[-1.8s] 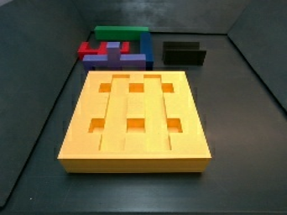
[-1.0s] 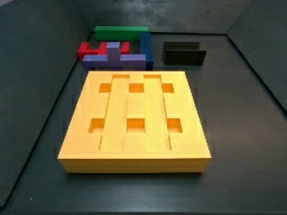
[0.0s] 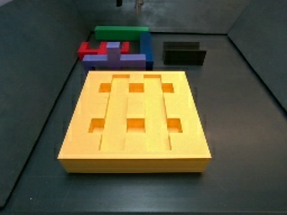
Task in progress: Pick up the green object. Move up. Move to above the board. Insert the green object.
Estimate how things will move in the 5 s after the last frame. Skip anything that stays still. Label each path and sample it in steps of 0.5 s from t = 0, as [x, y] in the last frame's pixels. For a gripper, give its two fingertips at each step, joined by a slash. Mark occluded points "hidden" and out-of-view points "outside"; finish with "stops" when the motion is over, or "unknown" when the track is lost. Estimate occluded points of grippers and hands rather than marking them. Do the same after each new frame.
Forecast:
robot gripper: [138, 14]/[119, 7] [137, 14]/[124, 5] [136, 13]/[129, 4] [130, 17]/[127, 7] [125, 26]/[124, 15] [120, 33]/[122, 23] [119, 37]/[121, 27] [119, 36]/[120, 29] [119, 35]/[120, 31] [120, 35]/[120, 31] outside

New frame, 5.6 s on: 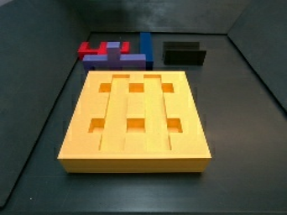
green rectangular bar: hidden hidden hidden hidden hidden hidden [128, 2] [118, 23] [110, 56] [110, 76] [111, 88]
robot gripper: outside outside outside outside outside outside outside [129, 37]/[96, 37] [125, 56]/[95, 56] [123, 76]/[96, 77] [123, 89]/[98, 89]

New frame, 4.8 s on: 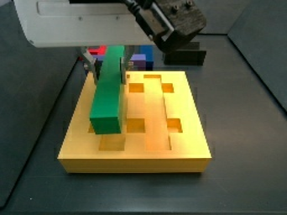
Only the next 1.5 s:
green rectangular bar: [111, 83] [111, 95] [113, 101] [115, 104]
robot gripper: [123, 84]/[98, 84] [122, 95]/[98, 95] [124, 100]/[101, 101] [127, 103]/[104, 103]

